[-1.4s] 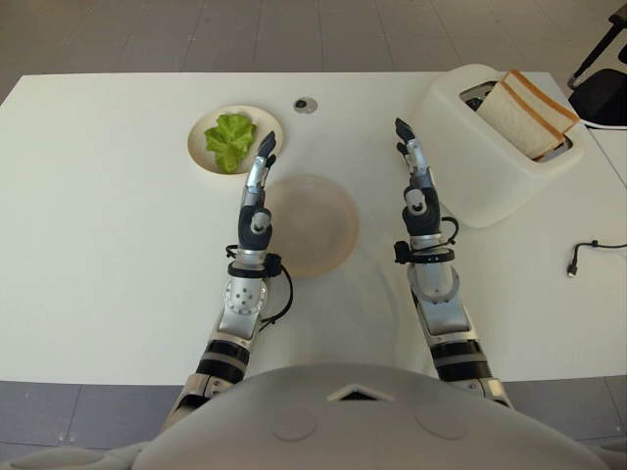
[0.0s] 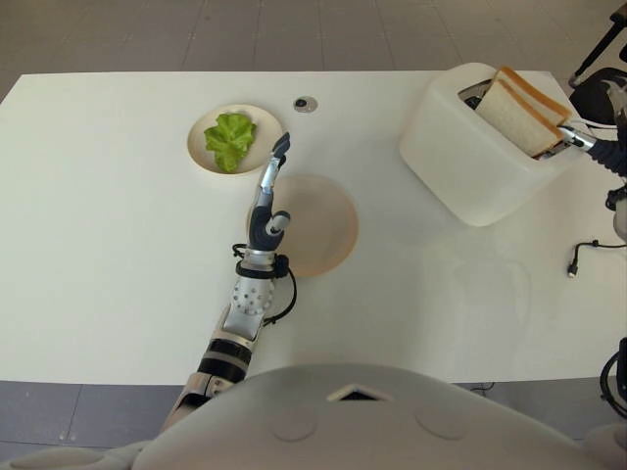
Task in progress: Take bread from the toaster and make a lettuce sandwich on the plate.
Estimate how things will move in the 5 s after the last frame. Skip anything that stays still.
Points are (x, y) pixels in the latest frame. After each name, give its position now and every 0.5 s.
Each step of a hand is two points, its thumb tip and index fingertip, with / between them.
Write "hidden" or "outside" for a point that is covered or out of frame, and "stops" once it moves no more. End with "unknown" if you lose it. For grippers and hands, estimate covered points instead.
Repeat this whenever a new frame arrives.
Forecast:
white bread slice: (526, 114) (556, 75) (529, 75) (321, 204) (303, 223) (303, 224) (303, 224) (305, 225) (309, 227) (314, 229) (315, 230)
white bread slice: (515, 123) (518, 121) (520, 118) (521, 118) (524, 116) (524, 116) (524, 116) (528, 110) (537, 95) (547, 81) (449, 128)
green lettuce leaf: (230, 140) (230, 140) (230, 140) (230, 139) (234, 138) (251, 147) (267, 156) (282, 170) (296, 191) (311, 212) (316, 220)
hand on the left: (286, 214)/(288, 133) (288, 216)/(290, 134) (281, 209)/(274, 129) (252, 175)/(207, 110) (259, 165)/(224, 130) (258, 170)/(235, 142) (256, 176)/(247, 154) (259, 188)/(256, 164) (269, 210)/(263, 170) (280, 231)/(270, 176) (274, 241)/(262, 162)
hand on the right: (558, 127)/(600, 83) (585, 85)/(610, 72) (555, 79)/(565, 85) (347, 196)/(348, 171) (336, 227)/(328, 171) (356, 219)/(351, 153) (375, 212)/(374, 134) (415, 188)/(419, 114) (485, 140)/(496, 92) (555, 91)/(573, 70) (478, 117)/(490, 107)

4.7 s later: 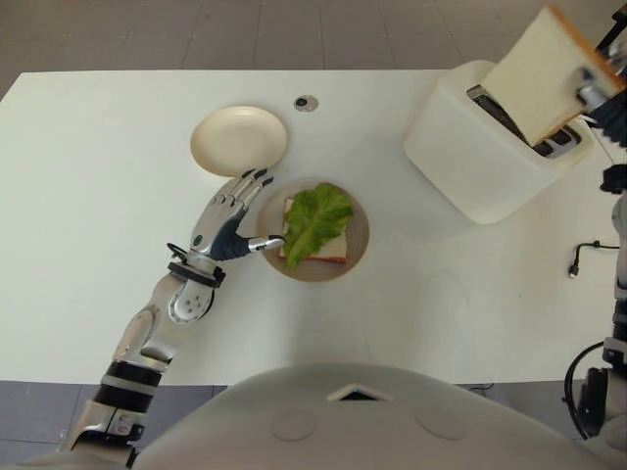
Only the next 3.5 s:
white bread slice: (315, 230) (315, 230) (314, 235) (312, 241) (312, 240) (321, 217) (332, 188) (339, 171)
white bread slice: (551, 75) (382, 163) (313, 210) (311, 220) (311, 218) (323, 195) (338, 167) (347, 151)
green lettuce leaf: (316, 220) (316, 220) (314, 229) (312, 237) (312, 238) (321, 214) (332, 185) (339, 167)
tan round plate: (312, 230) (312, 230) (312, 235) (310, 240) (310, 239) (320, 215) (334, 185) (342, 166)
hand on the left: (284, 240)/(272, 178) (267, 241)/(256, 152) (287, 264)/(288, 186) (308, 297)/(320, 250) (295, 324)/(305, 299) (281, 287)/(291, 250) (266, 234)/(278, 176) (258, 203)/(270, 132)
hand on the right: (583, 71)/(603, 62) (408, 147)/(415, 137) (340, 176)/(339, 164) (344, 215)/(339, 209) (346, 318)/(341, 326) (375, 295)/(361, 279) (409, 240)/(386, 192) (430, 207)/(402, 139)

